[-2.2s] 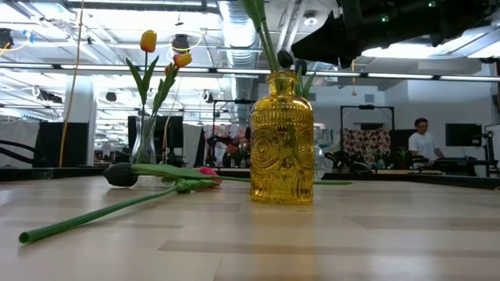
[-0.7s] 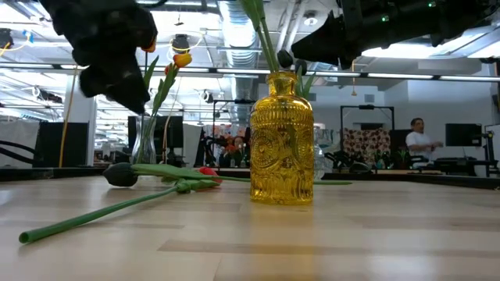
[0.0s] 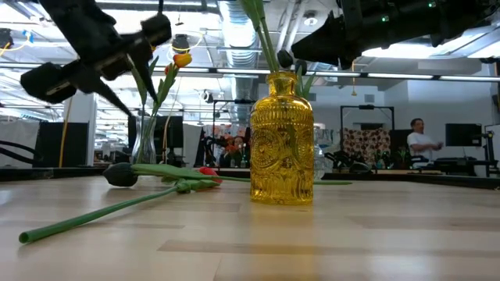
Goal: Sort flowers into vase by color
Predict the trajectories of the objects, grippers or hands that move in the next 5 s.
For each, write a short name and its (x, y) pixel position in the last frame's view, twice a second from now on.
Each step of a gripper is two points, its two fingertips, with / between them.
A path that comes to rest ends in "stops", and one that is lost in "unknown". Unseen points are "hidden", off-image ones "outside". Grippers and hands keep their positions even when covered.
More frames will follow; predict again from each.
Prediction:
black tulip: (186, 175) (186, 175) (186, 175) (193, 175) (196, 176) (207, 179) (216, 181) (241, 157) (264, 129) (276, 101) (279, 71)
red tulip: (139, 201) (139, 201) (139, 201) (151, 200) (155, 201) (128, 203) (117, 197) stops
yellow glass vase: (282, 143) (282, 143) (282, 143) (282, 143) (282, 143) (277, 143) (244, 137) stops
robot's left gripper: (136, 116)/(156, 104) (138, 157)/(161, 148) (123, 164)/(146, 157) (142, 180)/(163, 172) (152, 182)/(165, 178) (160, 179)/(161, 178) (168, 163)/(169, 163) (197, 144)/(198, 144) (232, 110)/(232, 110) (248, 69)/(249, 68) (258, 39)/(259, 38)
robot's right gripper: (293, 49)/(295, 55) (295, 57)/(297, 63) (295, 60)/(297, 65) (295, 61)/(298, 66) (296, 64)/(298, 68) (296, 64)/(298, 68) (296, 64)/(298, 68) (296, 63)/(298, 68) (296, 63)/(298, 68) (296, 63)/(298, 68) (304, 36)/(305, 41)

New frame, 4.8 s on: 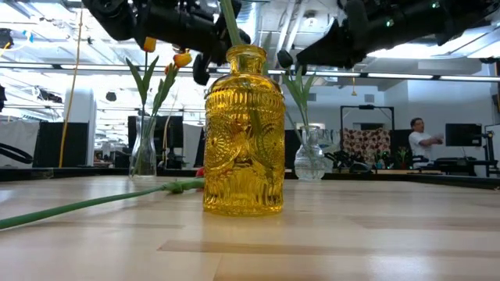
black tulip: (278, 87) (280, 48) (286, 20) (297, 38) (298, 50) (298, 59) (298, 67) (297, 68) (298, 68) (302, 83) (305, 95)
robot's left gripper: (254, 54)/(254, 53) (265, 10)/(265, 10) outside (294, 8)/(295, 8) (292, 20)/(292, 20) (291, 23)/(291, 23) (290, 38)/(293, 36) (283, 43)/(292, 39) (285, 38)/(294, 33) (303, 61)/(313, 58) (299, 66)/(309, 66)
robot's right gripper: (297, 59)/(299, 63) (319, 3)/(320, 12) outside/(325, 6) outside/(325, 7) outside/(325, 7) outside/(325, 7) (324, 1)/(325, 9) (324, 2)/(325, 10) (322, 10)/(324, 17) stops

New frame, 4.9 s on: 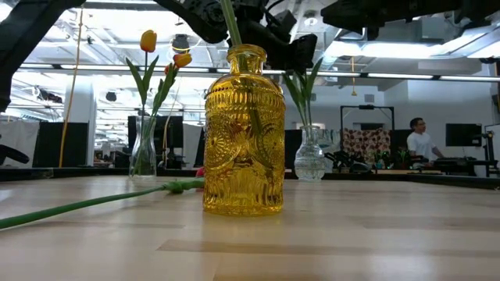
robot's left gripper: (301, 65)/(311, 65) (298, 55)/(311, 55) (299, 35)/(311, 35) (271, 14)/(279, 13) (221, 12)/(225, 4) outside (147, 70)/(145, 63) (141, 139)/(149, 125) (159, 155)/(165, 143) (163, 173)/(173, 164) (160, 166)/(173, 162)

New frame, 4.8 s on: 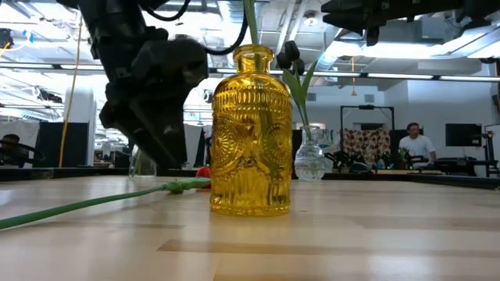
red tulip: (117, 197) (117, 197) (118, 198) (116, 197) (117, 179) (134, 98) (140, 43) (131, 25) (123, 11) hidden hidden
robot's left gripper: (165, 166)/(177, 161) (156, 176)/(170, 174) (158, 190)/(174, 189) (161, 190)/(167, 190) (165, 179)/(166, 179) (173, 107)/(174, 107) (171, 6)/(172, 5) outside outside outside outside

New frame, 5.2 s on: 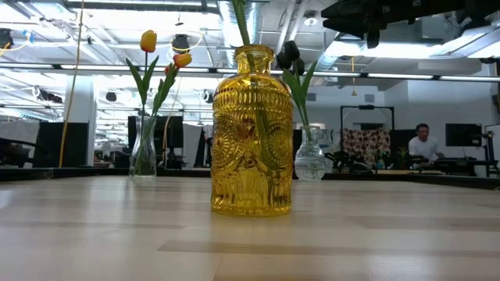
red tulip: hidden (248, 2) (245, 4) (251, 6) (256, 8) (260, 9) (262, 10) (262, 12) (265, 16) (270, 25) (273, 31)

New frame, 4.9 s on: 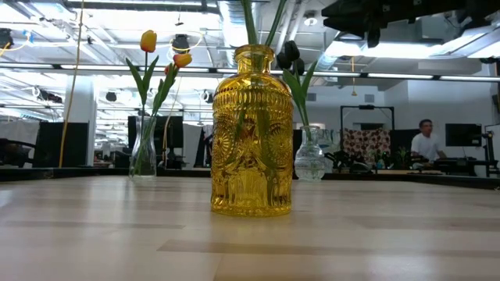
robot's left gripper: outside outside outside (168, 22)/(168, 22) (148, 47)/(148, 47) (136, 67)/(136, 67) (135, 71)/(135, 71) (132, 69)/(132, 69) (135, 78)/(135, 78) (137, 99)/(137, 99) (137, 101)/(137, 101)
robot's right gripper: (322, 14)/(324, 23) outside/(343, 4) (379, 1)/(378, 3) (375, 46)/(375, 46) (384, 68)/(384, 68) (382, 87)/(382, 87) (381, 90)/(381, 91) stops

